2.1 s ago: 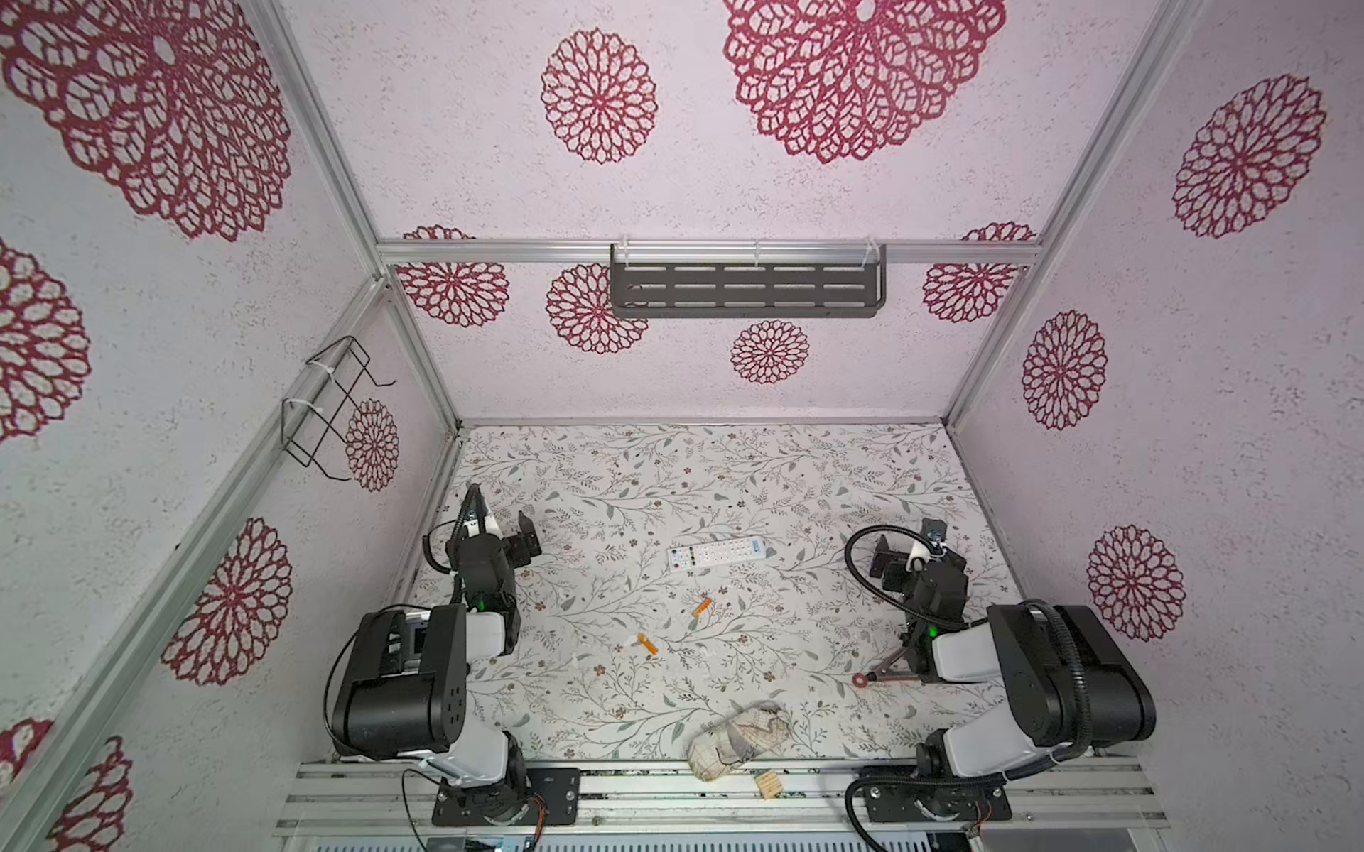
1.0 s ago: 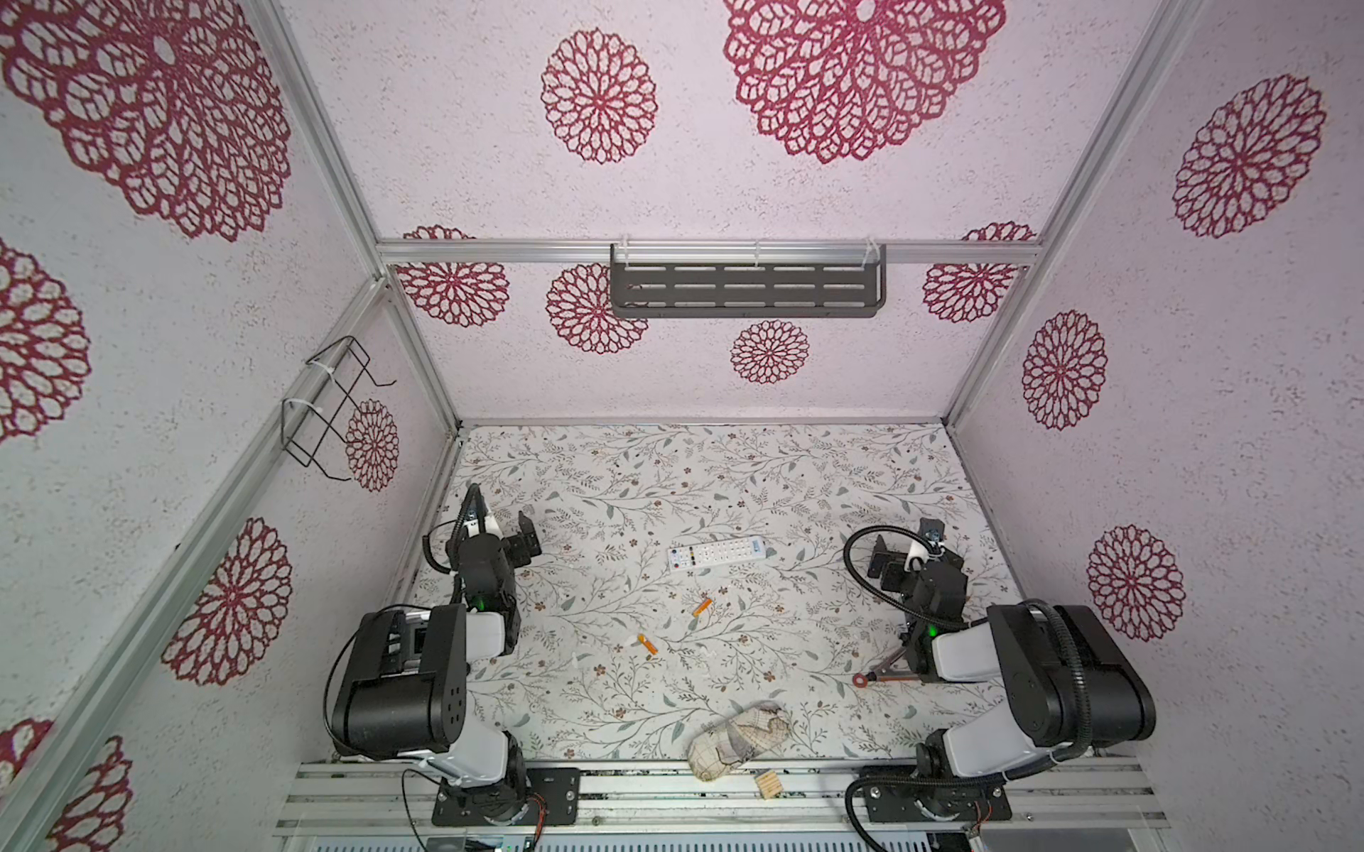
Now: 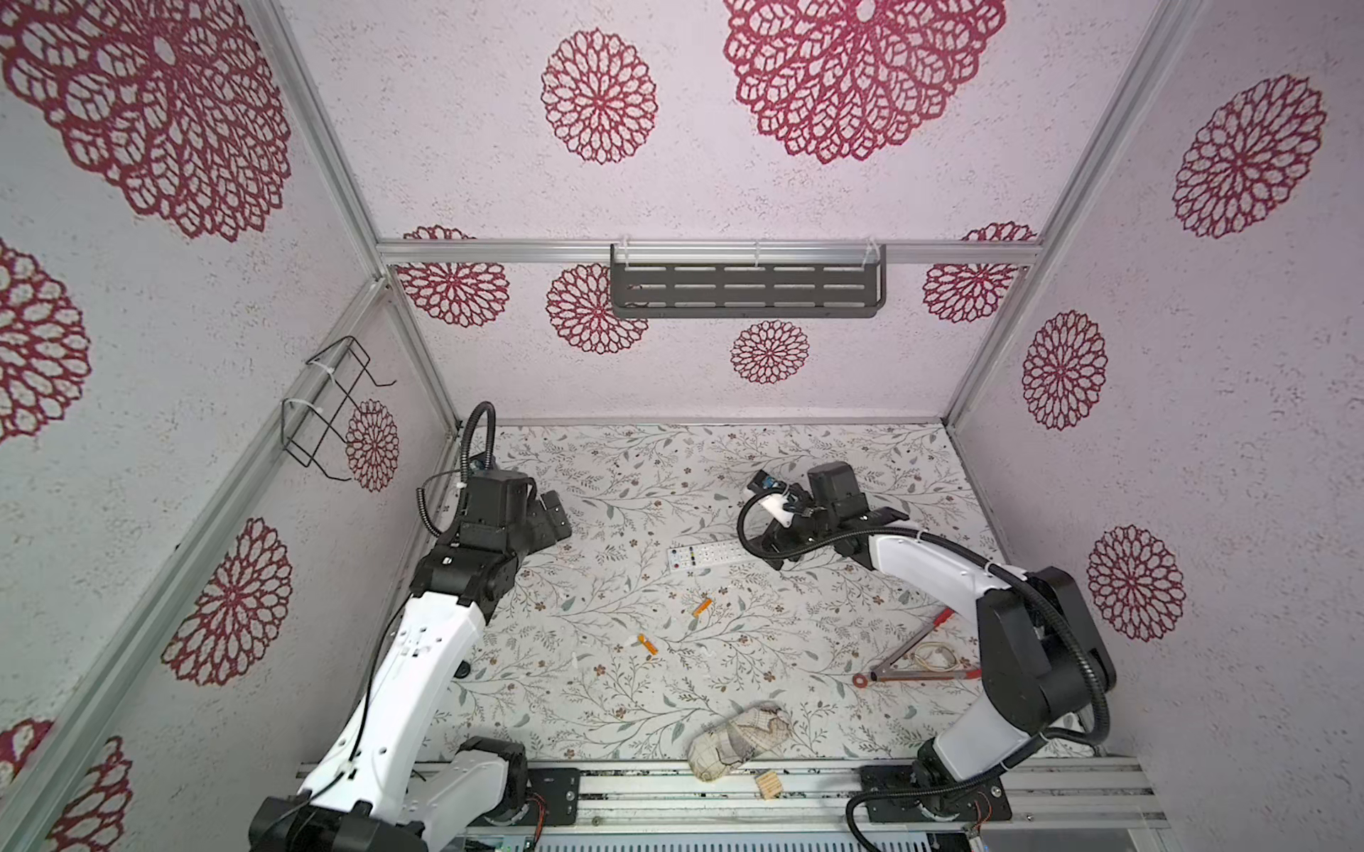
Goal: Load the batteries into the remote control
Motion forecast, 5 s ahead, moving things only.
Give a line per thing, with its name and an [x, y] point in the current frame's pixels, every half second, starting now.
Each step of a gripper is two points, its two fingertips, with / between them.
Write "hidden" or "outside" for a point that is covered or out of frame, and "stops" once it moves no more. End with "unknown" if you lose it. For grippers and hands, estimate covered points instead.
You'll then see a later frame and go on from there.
white remote control: [718, 554] [718, 554] [712, 537] [705, 520] [699, 503] [709, 487] [704, 493] [696, 489] [683, 485] [677, 492] [659, 498]
robot's left gripper: [497, 529]/[554, 506] [514, 564]/[573, 552] [520, 565]/[578, 554] [554, 554]/[604, 545] [624, 534]/[664, 547] [661, 505]/[688, 538] [673, 443]/[676, 472] [686, 436]/[681, 456] [691, 440]/[688, 450] [690, 439]/[688, 447] [659, 436]/[662, 440]
robot's right gripper: [744, 546]/[771, 507] [723, 565]/[738, 522] [737, 565]/[746, 536] [731, 569]/[738, 551] [713, 536]/[720, 526] [725, 531]/[713, 528] [724, 535]/[711, 532] [718, 528]/[705, 525] [713, 521]/[702, 518] [713, 521]/[698, 518] [699, 519]/[696, 503]

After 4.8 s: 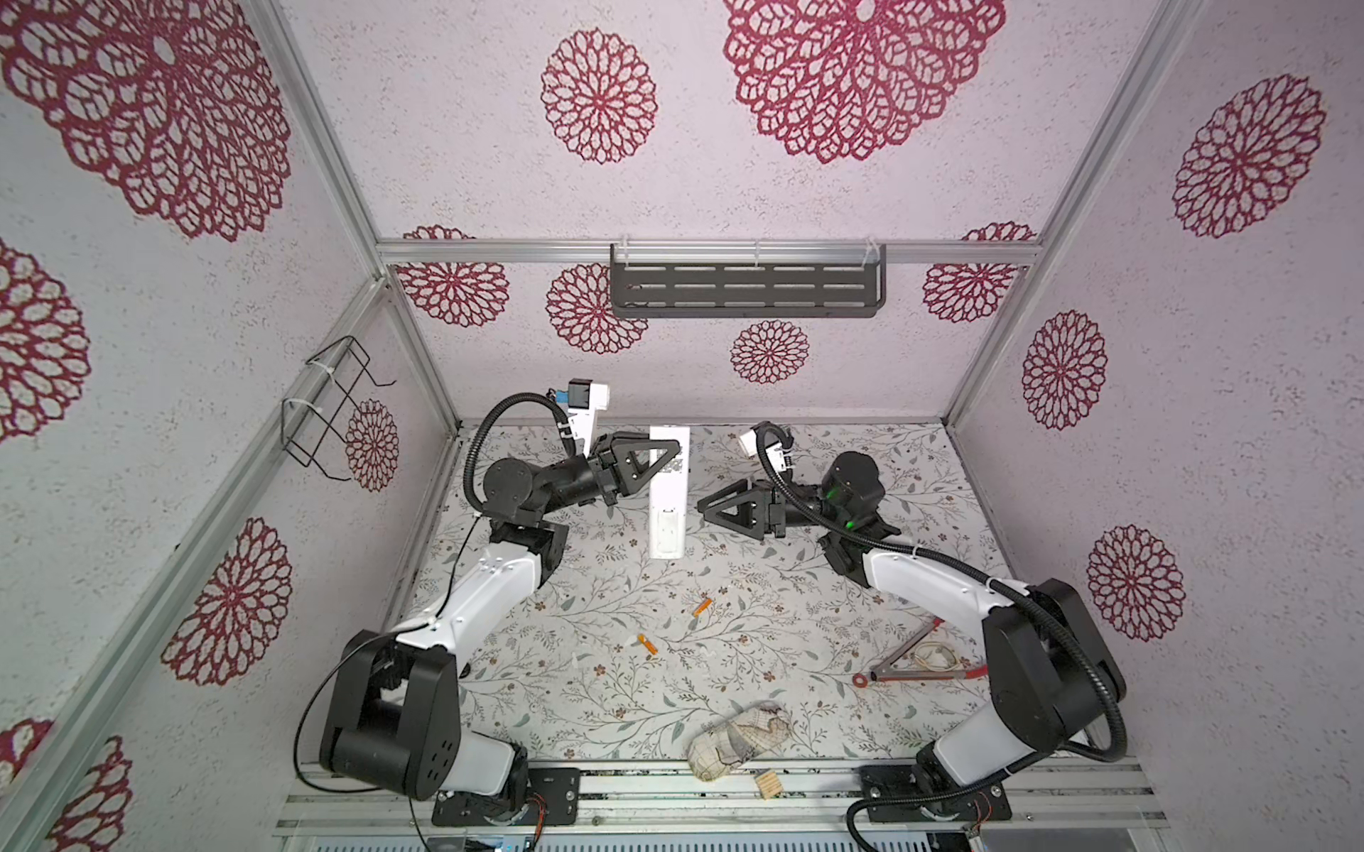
white remote control: [669, 492] [640, 510] [641, 522] [649, 524] [667, 539] [671, 548] [633, 543] [589, 543] [563, 547] [554, 540] [546, 532]
robot's left gripper: [676, 439]/[676, 444] [632, 458]/[637, 460] [635, 472]/[639, 474] [646, 486]/[658, 498] [656, 500]/[680, 512] [669, 524]/[679, 528] [656, 525]/[661, 527] [577, 530]/[586, 529] [555, 532]/[563, 529] [545, 526]/[553, 523] [538, 518]/[546, 515]
robot's right gripper: [704, 515]/[697, 507] [665, 560]/[664, 531] [643, 567]/[641, 557] [649, 568]/[646, 565] [677, 576]/[673, 575] [683, 586]/[678, 586] [688, 578]/[675, 575] [664, 506]/[650, 506] [632, 450]/[625, 455] [623, 446]/[629, 451] [621, 485]/[658, 465]

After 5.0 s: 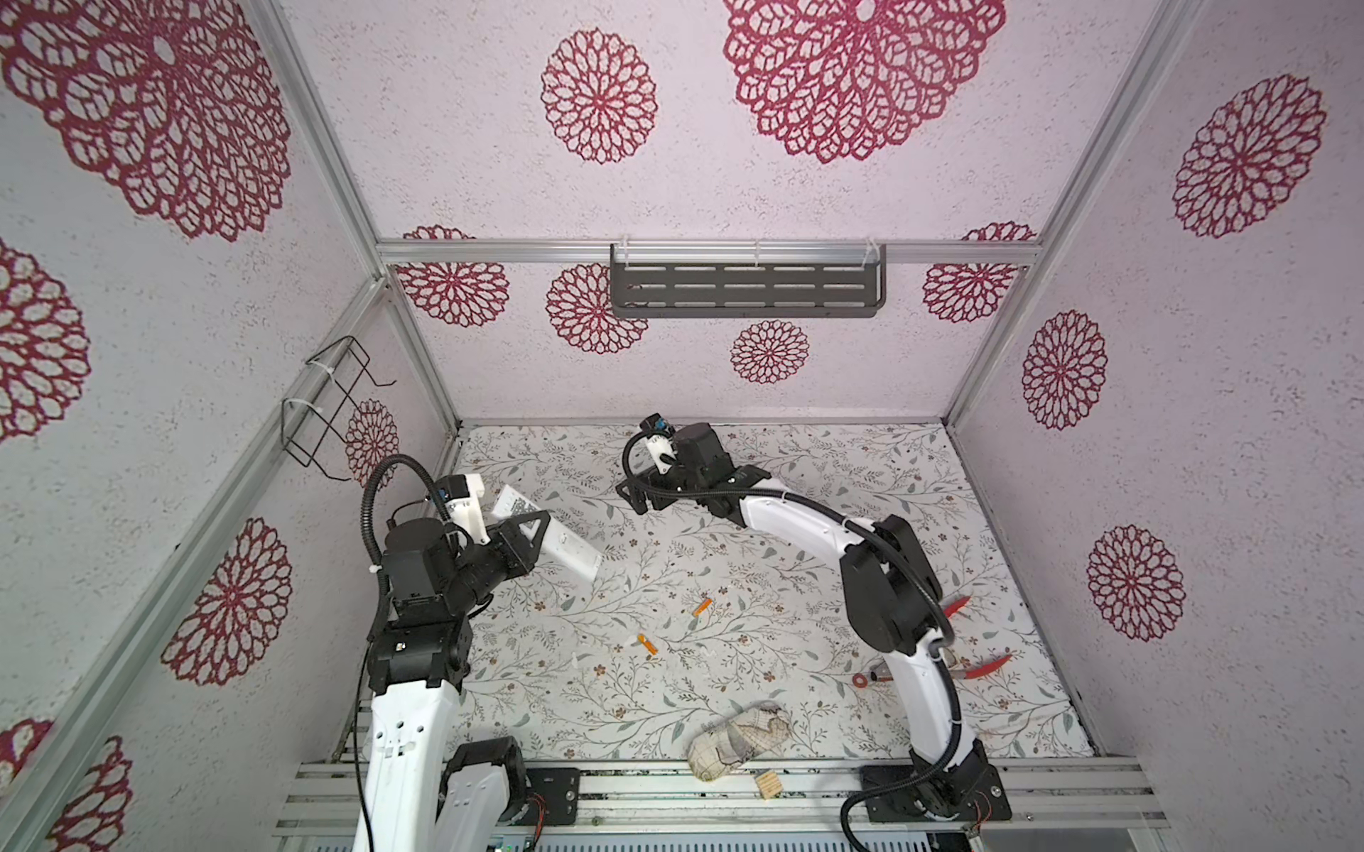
white remote control: [546, 532] [547, 534] [552, 543] [578, 550] [590, 542] [588, 535] [585, 531] [582, 530] stops
robot's left gripper: [538, 518]/[546, 515] [539, 517]/[547, 514] [543, 527]/[550, 526] [572, 539]/[578, 537] [584, 529]/[589, 529] [582, 520]/[585, 520] [580, 520]/[584, 520] [579, 519]/[583, 518] [577, 519]/[580, 518] [571, 521]/[574, 519] [567, 525]/[572, 523]
robot's right gripper: [621, 485]/[658, 465] [678, 548]/[719, 517] [681, 544]/[735, 517] [660, 563]/[711, 534] [633, 561]/[678, 545] [615, 547]/[655, 538] [604, 547]/[642, 544] [601, 539]/[637, 540] stops

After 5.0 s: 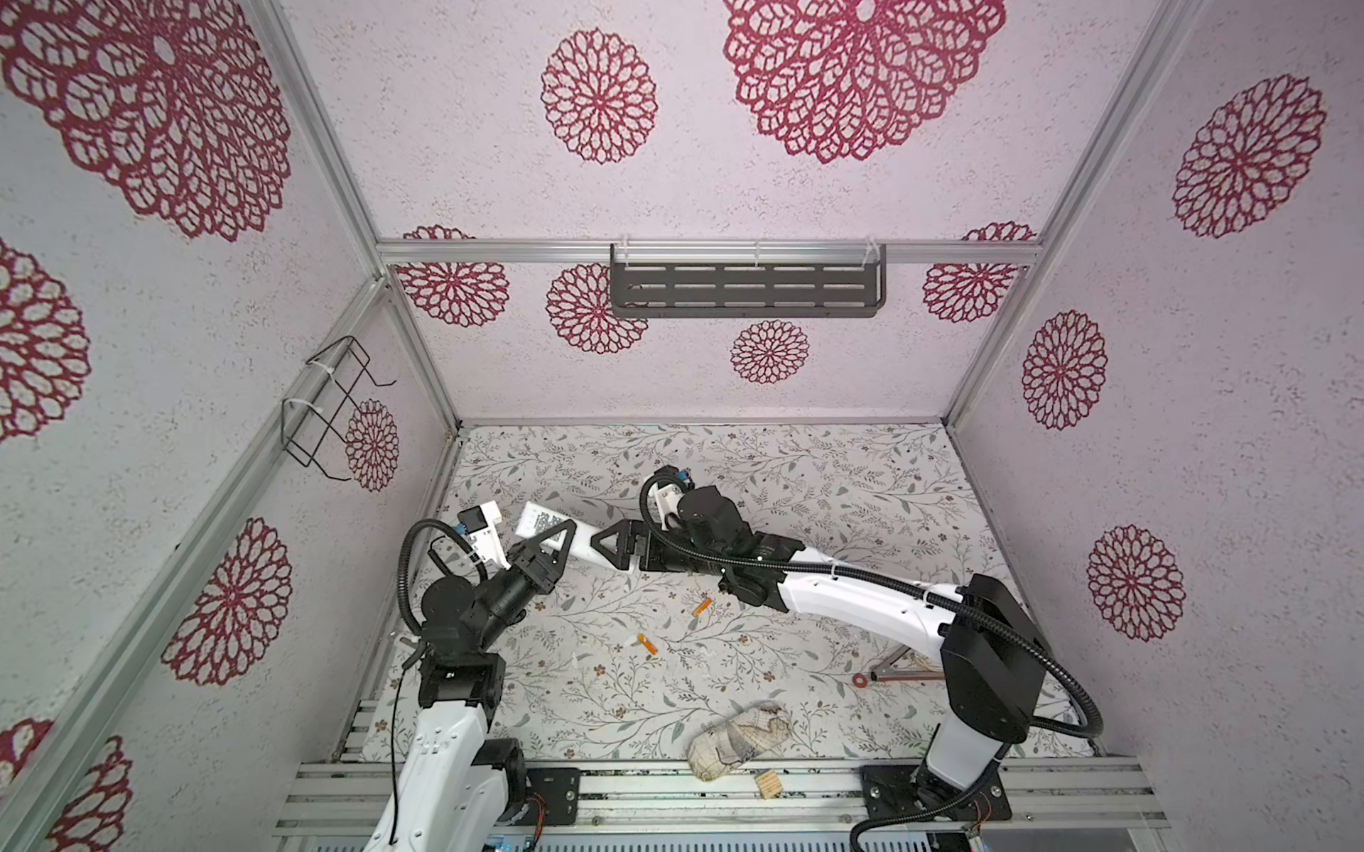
white remote control: [573, 537] [574, 554] [567, 559] [557, 553] [560, 543] [553, 539] [558, 557] [553, 569] stops
robot's left gripper: [567, 525]/[572, 523] [565, 541]/[571, 539] [553, 546]/[560, 543] [552, 542]/[558, 539] [550, 530]/[557, 528] [545, 527]/[552, 524] [552, 541]/[560, 538] [548, 554]/[557, 553] stops
robot's right gripper: [596, 539]/[636, 543] [599, 556]/[639, 559] [605, 554]/[645, 558] [613, 537]/[654, 541] [617, 557]/[661, 558] [638, 572]/[684, 571] [657, 612]/[697, 591] [648, 637]/[671, 616] [645, 648]/[663, 630] [645, 650]/[656, 637] [645, 650]/[653, 640]

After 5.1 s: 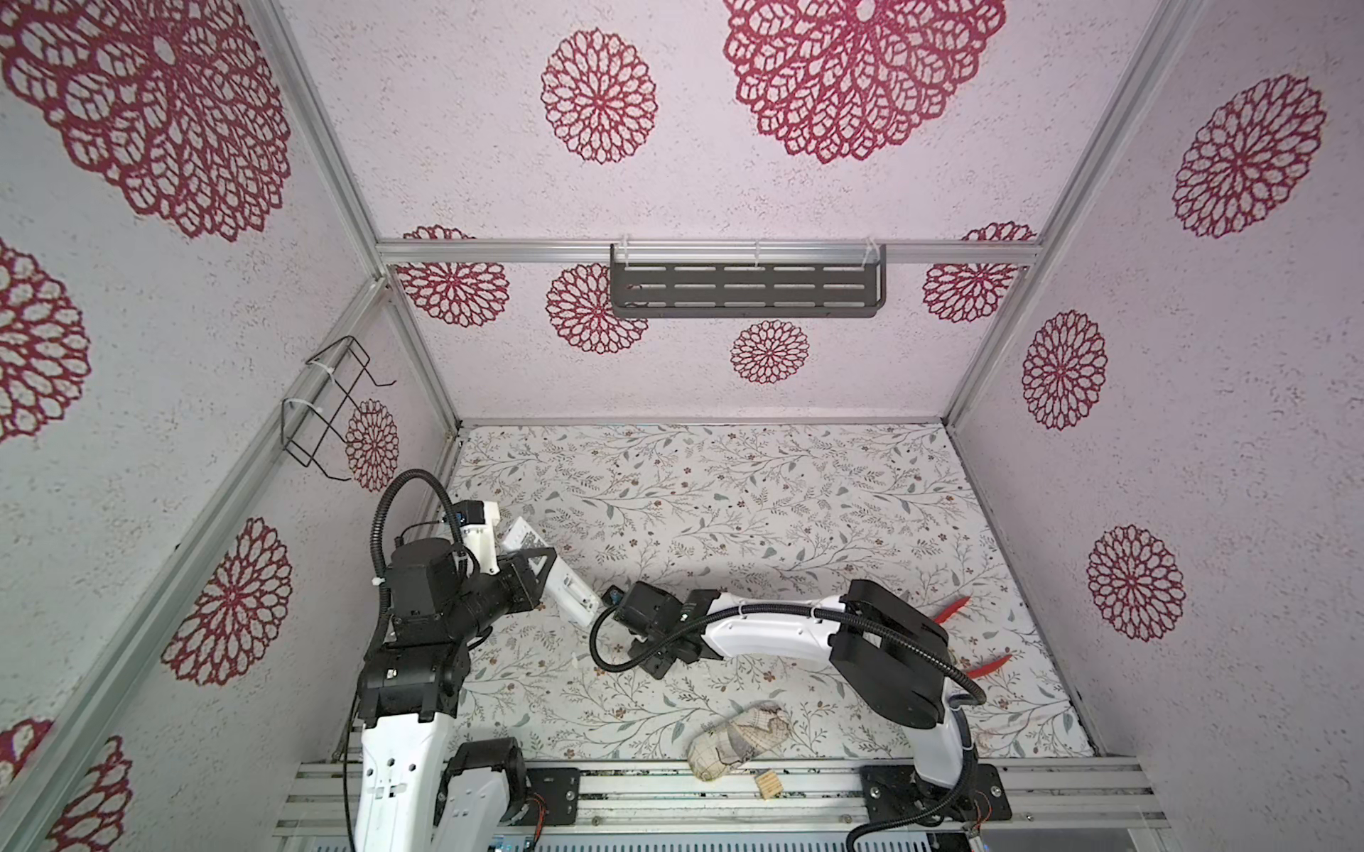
white remote control: [552, 571] [558, 571] [582, 574] [610, 585] [612, 581] [614, 579] [613, 579] [610, 579] [605, 574] stops
robot's left gripper: [544, 554]/[553, 552] [550, 553]/[559, 550] [582, 563]/[590, 560] [607, 568]/[613, 566] [611, 565]/[617, 564] [613, 566]/[620, 565] [613, 567]/[620, 565] [611, 567]/[617, 565] [605, 562]/[609, 560] stops
robot's right gripper: [646, 650]/[653, 640] [651, 648]/[655, 642] [683, 646]/[687, 642] [675, 625]/[679, 621] [655, 616]/[659, 611] [651, 612]/[655, 608] [650, 607]/[653, 603] [647, 604]/[650, 600] [643, 597]/[646, 592] [640, 587]/[644, 582] [641, 598]/[647, 589]

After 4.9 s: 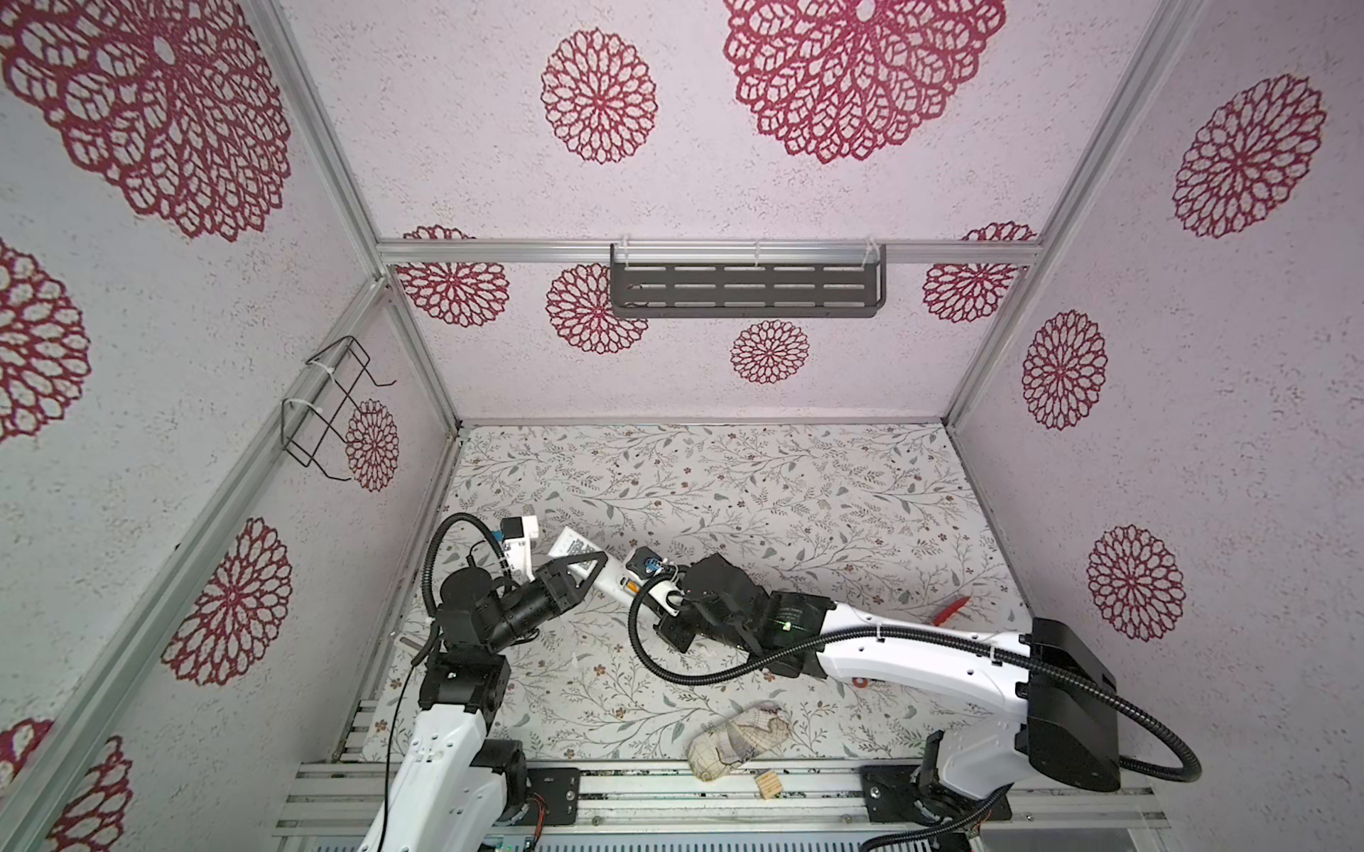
white remote control: [601, 569] [602, 573] [601, 575] [578, 577] [567, 577] stops
orange battery: [633, 588] [665, 637] [678, 668] stops
robot's left gripper: [604, 559]/[607, 557] [603, 563]/[607, 561] [600, 566]/[604, 563] [569, 564]/[575, 560] stops
robot's right gripper: [641, 596]/[646, 588] [641, 603]/[648, 592] [645, 598]/[653, 587] [682, 632]/[718, 594] [690, 672]/[719, 634] [684, 672]/[707, 640] [696, 604]/[728, 589] [700, 607]/[727, 602] [692, 623]/[717, 613] [699, 636]/[724, 600] [712, 629]/[717, 589]

